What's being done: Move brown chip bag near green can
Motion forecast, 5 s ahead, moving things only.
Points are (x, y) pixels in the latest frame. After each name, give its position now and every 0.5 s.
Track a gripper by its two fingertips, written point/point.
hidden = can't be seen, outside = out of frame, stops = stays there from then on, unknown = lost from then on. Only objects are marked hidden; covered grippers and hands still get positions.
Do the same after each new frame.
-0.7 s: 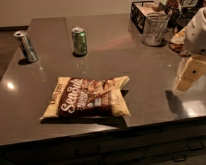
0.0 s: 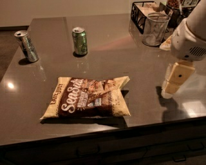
brown chip bag: (88, 98) (88, 98) (88, 98) (88, 98) (88, 98) (88, 98) (87, 97) (89, 94) (96, 86) (103, 74) (104, 66)
robot gripper: (166, 97)/(161, 48) (149, 99)/(143, 56) (140, 101)/(130, 59) (135, 105)/(118, 63) (131, 114)/(107, 70) (125, 121)/(98, 77) (119, 117)/(99, 83) (116, 105)/(105, 84) (117, 84)/(114, 77) (124, 72)/(121, 66) (124, 65)/(121, 59)

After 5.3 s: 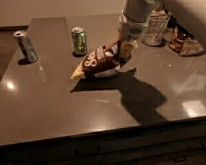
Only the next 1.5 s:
brown chip bag: (105, 61) (101, 60) (98, 60) (96, 59)
robot gripper: (124, 61)/(121, 55) (120, 61)/(118, 56) (116, 62)/(114, 56) (113, 62)/(112, 56)

